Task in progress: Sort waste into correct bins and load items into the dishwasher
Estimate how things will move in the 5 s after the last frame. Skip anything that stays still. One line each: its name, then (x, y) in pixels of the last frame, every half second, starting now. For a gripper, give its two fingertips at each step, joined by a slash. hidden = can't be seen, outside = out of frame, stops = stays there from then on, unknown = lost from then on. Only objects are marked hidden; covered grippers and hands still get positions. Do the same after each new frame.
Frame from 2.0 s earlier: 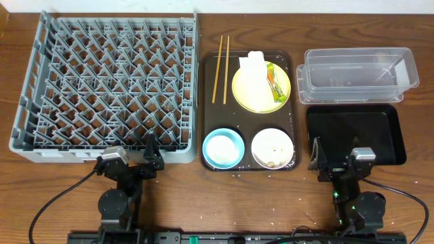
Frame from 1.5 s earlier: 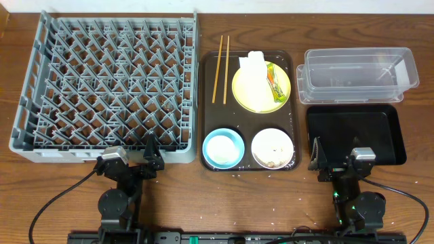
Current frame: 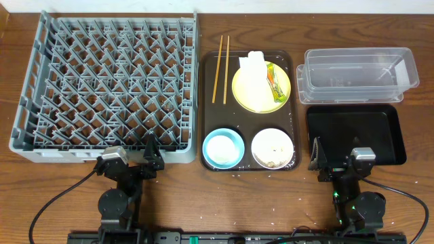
robot's left gripper: (120, 141)/(152, 136) (120, 141)/(152, 136) (120, 141)/(152, 136) (120, 141)/(152, 136) (120, 141)/(152, 136) (120, 141)/(152, 136) (120, 141)/(152, 136) (120, 140)/(152, 135) (124, 127)/(158, 128) (129, 100)/(163, 97) (134, 107)/(167, 103)
robot's right gripper: (317, 139)/(353, 139) (317, 139)/(353, 139) (317, 139)/(353, 139) (317, 139)/(352, 139) (317, 139)/(353, 139) (317, 139)/(352, 139) (317, 139)/(353, 139) (316, 139)/(352, 139) (311, 134)/(346, 126) (301, 87)/(336, 85) (268, 78)/(291, 77)

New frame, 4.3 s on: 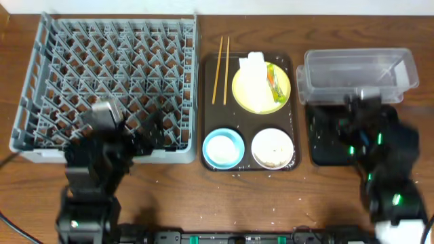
white paper napkin: (255, 80) (255, 80) (255, 80) (255, 72) (265, 67) (313, 77) (342, 80) (344, 79) (344, 79) hidden hidden
robot's left gripper: (126, 112)/(160, 109) (133, 104)/(166, 100) stops
robot's right gripper: (306, 104)/(342, 98) (290, 70)/(319, 71) (258, 85)/(275, 84) (252, 91)/(264, 90) (276, 63)/(276, 63) (337, 61)/(344, 69) (298, 55)/(314, 62) (262, 73)/(283, 72) (273, 86)/(273, 86) (325, 55)/(325, 55) (330, 57)/(342, 74)

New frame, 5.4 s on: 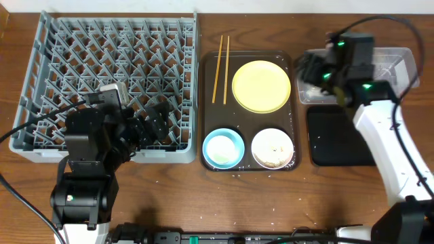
white cup: (221, 148) (221, 148) (221, 148) (223, 149) (227, 151) (231, 139) (223, 119) (215, 115) (216, 115) (215, 114) (206, 114)
robot's left gripper: (134, 107)/(167, 103) (134, 107)/(167, 103) (138, 111)/(170, 107) (143, 123)/(174, 117) (149, 124)/(179, 119) (151, 118)/(180, 115) (177, 103)/(197, 107) (203, 112)/(213, 119) (207, 113)/(215, 119) stops
robot's right gripper: (292, 66)/(310, 72) (243, 117)/(262, 113) (240, 129)/(256, 122) (228, 144)/(241, 134) (234, 148)/(239, 144) (239, 137)/(239, 137) (232, 92)/(232, 92) (215, 104)/(215, 104) (216, 105)/(216, 105) (215, 103)/(215, 103) (212, 108)/(211, 92)

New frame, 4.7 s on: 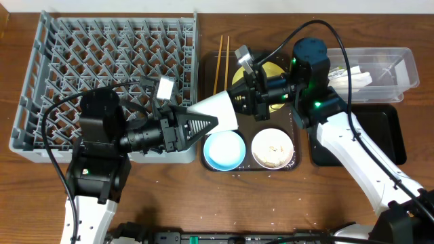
white cup: (214, 113) (201, 115) (144, 118) (108, 129) (116, 137) hidden hidden hidden hidden hidden hidden
white bowl: (272, 148) (272, 148) (272, 148) (272, 148) (272, 148) (272, 148) (272, 148) (279, 141) (298, 131) (321, 120) (325, 114)
rice and food scraps: (273, 151) (273, 151) (273, 151) (273, 151) (273, 151) (273, 151) (273, 151) (279, 144) (300, 136) (326, 128) (333, 131)
robot's left gripper: (208, 113)/(216, 121) (200, 119)/(212, 121) (120, 128)/(142, 116) (94, 137)/(110, 120) (101, 134)/(120, 113) (148, 119)/(169, 115) (156, 121)/(179, 122) stops
robot's right gripper: (214, 103)/(214, 103) (230, 85)/(237, 75) (247, 113)/(266, 109) (247, 116)/(267, 112) (247, 116)/(267, 112) (247, 137)/(260, 133) (247, 145)/(256, 142) (264, 145)/(264, 145) (267, 124)/(267, 124) (321, 102)/(321, 102) (326, 103)/(326, 103)

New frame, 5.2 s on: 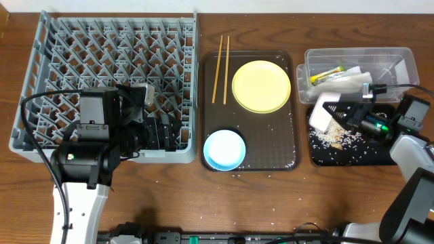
white bowl: (324, 113) (325, 113) (325, 116) (323, 117) (323, 115) (302, 116) (269, 126) (268, 130) (266, 133) (268, 137) (272, 140)
robot's left gripper: (155, 121)/(180, 123) (155, 121)/(180, 123) (155, 121)/(180, 123) (155, 121)/(180, 122) (155, 121)/(180, 122) (155, 120)/(180, 121) (155, 118)/(180, 119) (156, 115)/(181, 117) (193, 102)/(214, 102) (190, 99)/(221, 99) (203, 86)/(230, 88)
robot's right gripper: (324, 105)/(324, 105) (327, 106)/(327, 106) (325, 111)/(325, 111) (326, 107)/(326, 107) (325, 108)/(325, 108) (310, 106)/(310, 106) (248, 146)/(248, 146) (252, 147)/(270, 137) (272, 122)/(272, 122) (278, 148)/(278, 148) (332, 81)/(359, 90)

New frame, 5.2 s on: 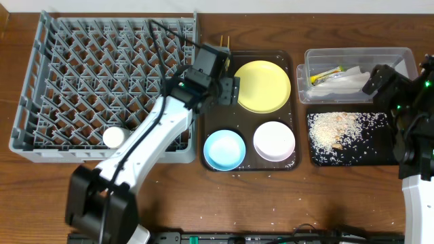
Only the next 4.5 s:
wooden chopstick: (227, 70) (227, 70) (227, 70) (227, 70) (227, 70) (232, 71) (226, 63) (189, 71) (184, 84) (187, 93)
robot's left gripper: (211, 82)/(236, 86) (219, 68)/(237, 73) (216, 61)/(230, 64) (219, 70)/(229, 72) (221, 73)/(229, 75) (230, 78)/(232, 79) (226, 69)/(228, 69) (181, 82)/(183, 82) (177, 88)/(183, 88) (194, 81)/(200, 81)
robot's right gripper: (376, 69)/(411, 89) (365, 94)/(399, 115) (363, 99)/(397, 120) stops

